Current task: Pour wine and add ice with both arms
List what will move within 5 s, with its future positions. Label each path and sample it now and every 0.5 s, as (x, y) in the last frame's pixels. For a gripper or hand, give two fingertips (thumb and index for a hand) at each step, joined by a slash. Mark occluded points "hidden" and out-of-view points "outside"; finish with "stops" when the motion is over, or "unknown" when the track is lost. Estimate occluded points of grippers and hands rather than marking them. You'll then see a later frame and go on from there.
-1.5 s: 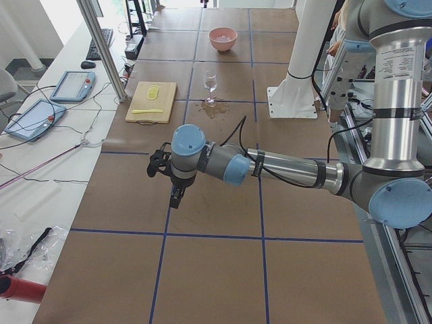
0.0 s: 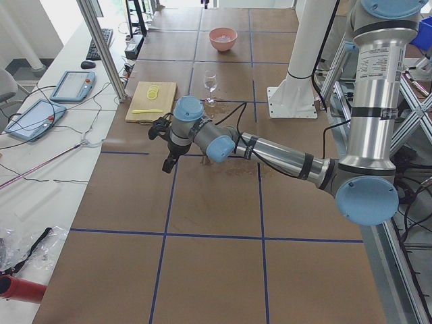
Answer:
robot's left gripper: (168, 171)/(180, 155) (187, 155)/(195, 138) (210, 150)/(214, 135) (223, 158)/(224, 143) (225, 160)/(224, 145) (217, 160)/(216, 146) (213, 161)/(213, 147) (209, 161)/(209, 149) (205, 163)/(204, 151) (202, 163)/(202, 152) (201, 163)/(201, 152)

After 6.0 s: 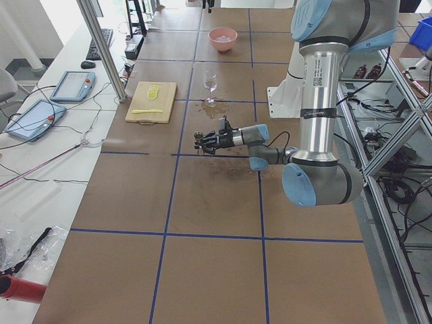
steel jigger: (199, 142) (200, 125) (204, 107) (208, 94) (209, 89) (210, 84) (211, 79) (209, 78) (206, 76) (204, 75) (202, 74)
robot's left gripper: (194, 146)/(195, 143) (196, 126)/(197, 123) (201, 102)/(203, 100) (204, 94)/(206, 92) (204, 90)/(206, 89) (205, 85)/(207, 85) (206, 81)/(209, 82) (205, 78)/(207, 80) (200, 78)/(203, 80) (199, 76)/(201, 78) (197, 74)/(199, 77)
robot's right gripper: (210, 15)/(205, 11) (211, 14)/(205, 10) (213, 13)/(209, 9) (219, 10)/(216, 6) (221, 7)/(219, 3) stops

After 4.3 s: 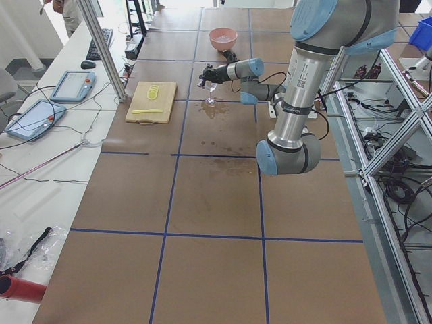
steel jigger: (205, 76) (203, 75) (201, 73) (199, 70) (198, 69) (197, 67) (199, 88) (201, 116) (205, 139) (210, 154) (215, 163)
hand on the left: outside outside (32, 21)/(31, 26) (26, 24)/(24, 28) (32, 28)/(30, 33) (39, 33)/(37, 38) (43, 35)/(41, 40) (47, 36)/(45, 41) (47, 40)/(45, 44) (37, 49)/(35, 53) (33, 54)/(30, 59)
hand on the right: outside outside (41, 22)/(45, 26) (25, 22)/(29, 26) outside outside outside outside (70, 25)/(73, 29) (61, 29)/(64, 33) (51, 30)/(54, 34)
robot's left gripper: (200, 77)/(202, 79) (198, 75)/(200, 78) (196, 73)/(198, 76) (193, 70)/(195, 73) (193, 70)/(195, 73) (193, 66)/(194, 69) (191, 79)/(192, 81) (194, 112)/(197, 112) (199, 152)/(201, 149) (206, 160)/(208, 157) (212, 166)/(214, 163)

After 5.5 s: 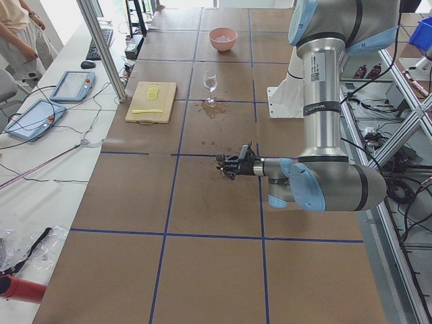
hand on the left: (37, 55)/(34, 60) (45, 43)/(42, 48) (50, 12)/(48, 17) outside outside outside outside outside outside outside outside
robot's left gripper: (217, 167)/(218, 164) (221, 168)/(222, 165) (221, 168)/(223, 165) (221, 170)/(224, 164) (222, 170)/(225, 163) (225, 177)/(233, 164) (232, 182)/(242, 169) (230, 195)/(242, 183) (205, 203)/(219, 190) (167, 193)/(182, 178) (156, 175)/(167, 157)
robot's right gripper: (223, 1)/outside (224, 1)/outside (224, 1)/outside (224, 1)/outside (224, 1)/outside (224, 1)/outside (224, 1)/outside (224, 1)/outside (224, 1)/outside (223, 1)/outside (225, 13)/(224, 10)

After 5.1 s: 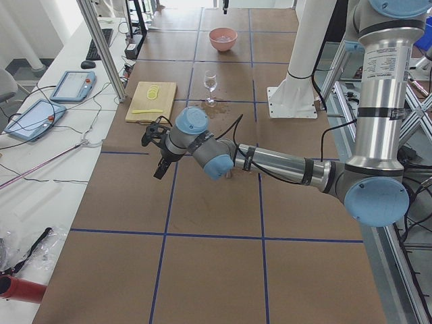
clear ice cube: (224, 39) (224, 39) (224, 39) (224, 39) (224, 39) (220, 41) (215, 44) (215, 54) (213, 66) (212, 70) (211, 75)
hand on the left: outside outside outside outside outside outside outside (24, 21)/(21, 25) (20, 35)/(17, 39) (14, 41)/(11, 46) (8, 48)/(6, 53)
hand on the right: outside outside outside outside outside outside outside (56, 24)/(59, 28) (65, 26)/(69, 30) (54, 27)/(58, 31) (44, 27)/(48, 32)
robot's left gripper: (157, 175)/(167, 156) (164, 178)/(174, 159) (165, 175)/(176, 157) (165, 174)/(176, 156) (165, 173)/(176, 155) (165, 172)/(176, 154) (169, 175)/(180, 157) (178, 184)/(187, 165) (186, 202)/(193, 182) (190, 208)/(196, 187) (191, 209)/(196, 188)
robot's right gripper: (226, 16)/(225, 12) (227, 33)/(225, 27) (225, 39)/(224, 33) (225, 41)/(224, 36) (225, 42)/(224, 39) (222, 36)/(222, 34) (213, 34)/(213, 33) (215, 55)/(216, 54) (212, 67)/(213, 66) (211, 73)/(211, 72) (210, 74)/(211, 73)

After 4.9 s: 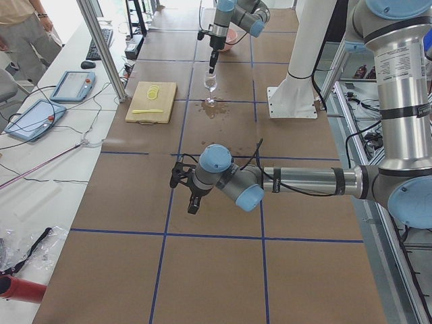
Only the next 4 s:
clear ice cube: (211, 74) (211, 83) stops
hand on the left: (8, 47)/(6, 52) (4, 54)/(2, 58) (17, 53)/(15, 57) (31, 52)/(28, 56) (45, 50)/(43, 55) (58, 48)/(57, 53) (62, 48)/(61, 53) stops
hand on the right: (45, 28)/(49, 32) (43, 26)/(47, 30) (52, 25)/(56, 29) (61, 25)/(66, 29) (67, 25)/(73, 28) (69, 25)/(77, 28) (69, 25)/(77, 29) stops
robot's left gripper: (191, 209)/(196, 188) (190, 210)/(195, 189) (189, 209)/(195, 188) (188, 216)/(193, 194) (189, 226)/(192, 203) (181, 230)/(183, 206) (179, 231)/(183, 207) (175, 228)/(181, 204) (180, 231)/(188, 208)
robot's right gripper: (210, 74)/(211, 73) (208, 74)/(210, 71) (203, 59)/(206, 54) (198, 39)/(199, 33) (199, 27)/(198, 21) (204, 19)/(202, 13) (213, 15)/(211, 10) (208, 15)/(207, 9) (207, 15)/(206, 10)

